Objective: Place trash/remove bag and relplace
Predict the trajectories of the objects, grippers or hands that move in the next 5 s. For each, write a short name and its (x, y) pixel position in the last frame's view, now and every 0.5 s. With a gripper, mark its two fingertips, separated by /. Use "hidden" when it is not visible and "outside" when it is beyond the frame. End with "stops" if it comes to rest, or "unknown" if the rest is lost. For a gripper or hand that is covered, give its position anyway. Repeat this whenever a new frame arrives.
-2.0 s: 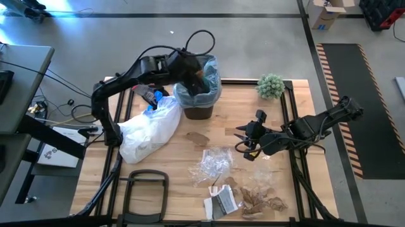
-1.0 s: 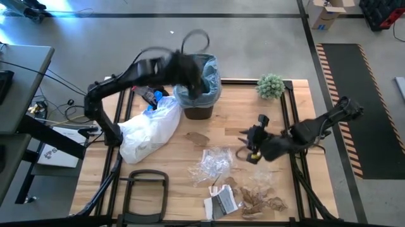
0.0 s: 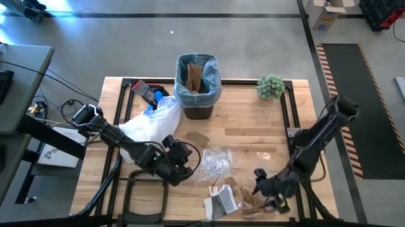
crumpled brown paper: (254, 202) (255, 194) (256, 185) (246, 154) (219, 90) (191, 71) (190, 68) (194, 70) (197, 73) (200, 75) (199, 77)
robot's left gripper: (192, 151)/(192, 151) (192, 150)/(192, 150) (193, 149)/(193, 149) (196, 151)/(196, 151) (179, 152)/(179, 152) (177, 153)/(177, 153) (175, 158)/(175, 158) (175, 158)/(175, 158) (177, 156)/(177, 156) (180, 155)/(180, 155) (181, 155)/(181, 155)
robot's right gripper: (259, 208)/(252, 196) (255, 215)/(249, 204) (249, 192)/(248, 190) (243, 169)/(243, 169) (216, 93)/(216, 93) (183, 67)/(184, 64) (191, 66)/(194, 61) (206, 68)/(208, 63) (199, 79)/(201, 72) (205, 77)/(210, 64) (200, 76)/(202, 73)

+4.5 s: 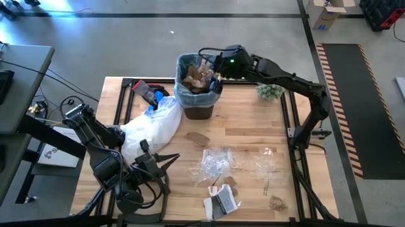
crinkled clear plastic wrap: (211, 166) (211, 166) (211, 166) (211, 166) (211, 166) (211, 166) (211, 166) (211, 166) (210, 166) (212, 158) (214, 154)
robot's left gripper: (180, 155)/(180, 155) (181, 155)/(181, 155) (182, 154)/(182, 154) (182, 156)/(182, 156) (184, 151)/(184, 151) (193, 144)/(193, 144) (194, 147)/(194, 147) (192, 153)/(192, 153) (192, 151)/(192, 151) (192, 149)/(192, 149) (183, 155)/(183, 155)
robot's right gripper: (205, 77)/(210, 64) (200, 76)/(202, 73) (198, 77)/(199, 73) (226, 112)/(225, 102) (251, 167)/(247, 159) (247, 180)/(244, 172) (236, 185)/(232, 172) (226, 177)/(222, 164) (224, 170)/(218, 159) (225, 158)/(225, 158) (226, 147)/(226, 147)

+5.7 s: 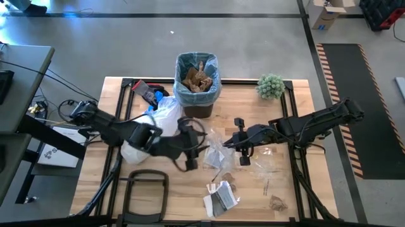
crinkled clear plastic wrap: (217, 150) (218, 155) (222, 156) (222, 158) (218, 151) (213, 116) (211, 69) (201, 63) (197, 64) (198, 67) (199, 70)
robot's left gripper: (208, 136)/(210, 146) (215, 142)/(216, 150) (224, 152)/(224, 161) (228, 151)/(228, 152) (220, 156)/(220, 156) (206, 114)/(206, 114) (202, 62)/(202, 62) (190, 69)/(192, 70) (194, 62)/(198, 64) (201, 58)/(201, 58) (195, 79)/(195, 79)
robot's right gripper: (223, 145)/(223, 145) (221, 152)/(221, 152) (221, 154)/(221, 154) (223, 160)/(223, 160) (225, 159)/(225, 159) (235, 152)/(236, 144) (235, 161)/(236, 152) (237, 164)/(238, 155) (237, 163)/(237, 154) stops

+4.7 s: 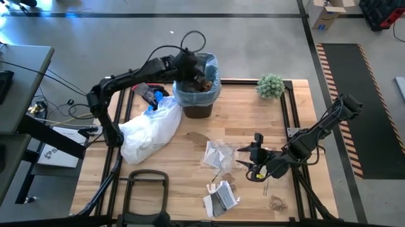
robot's left gripper: (194, 72)/(194, 72) (198, 72)/(198, 72) (201, 105)/(201, 105) (209, 154)/(210, 159) (208, 144)/(212, 153) (207, 147)/(211, 153) (215, 148)/(216, 148) (203, 162)/(203, 162) (206, 160)/(206, 160) stops
robot's right gripper: (236, 160)/(237, 151) (236, 160)/(237, 151) (242, 167)/(242, 158) (246, 167)/(247, 158) (242, 161)/(244, 152) (241, 160)/(243, 151) (240, 156)/(243, 148) (223, 159)/(226, 153) (216, 165)/(217, 160) (215, 161)/(217, 156) (216, 160)/(218, 156)

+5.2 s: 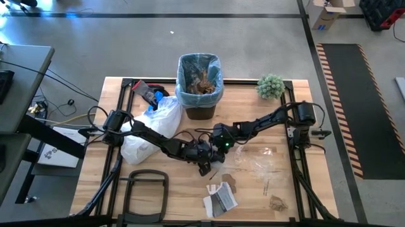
translucent white plastic pouch: (215, 156) (214, 153) (213, 133) (198, 75) (198, 77) (199, 79) stops
robot's left gripper: (207, 157)/(207, 157) (207, 156)/(207, 156) (179, 129)/(179, 129) (175, 126)/(175, 126) (177, 128)/(177, 128) (177, 128)/(177, 128) (177, 128)/(177, 128) (178, 129)/(178, 129) (186, 139)/(187, 142) (192, 135)/(195, 140) (191, 136)/(194, 139)
robot's right gripper: (210, 163)/(212, 159) (212, 157)/(212, 157) (211, 133)/(211, 133) (197, 78)/(197, 78) (203, 80)/(203, 80) (201, 77)/(205, 69) (195, 74)/(195, 73) (198, 78)/(198, 77) (217, 104)/(217, 103) (242, 155)/(242, 154) (254, 161)/(254, 160)

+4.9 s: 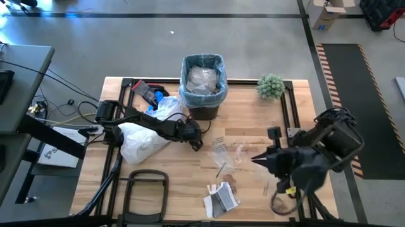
flat brown paper scrap: (194, 134) (196, 140) (206, 108) (206, 82) (202, 86) (202, 91) stops
small clear plastic wrapper: (240, 153) (240, 153) (240, 153) (240, 153) (240, 153) (240, 153) (241, 152) (242, 151) (237, 144) (221, 104) (212, 63)
robot's left gripper: (190, 134)/(194, 139) (197, 146)/(197, 146) (209, 119)/(209, 119) (202, 75)/(202, 75) (199, 73)/(204, 78) (202, 94)/(204, 98) (196, 134)/(197, 137) (193, 138)/(194, 139) (174, 136)/(174, 136) (170, 137)/(170, 137) (170, 137)/(170, 137)
robot's right gripper: (252, 160)/(252, 159) (257, 167)/(256, 166) (248, 158)/(248, 157) (241, 155)/(241, 155) (242, 156)/(242, 155) (240, 154)/(240, 151) (241, 157)/(242, 144) (244, 147)/(246, 140) (239, 142)/(239, 142) (219, 111)/(219, 111) (207, 65)/(207, 65)

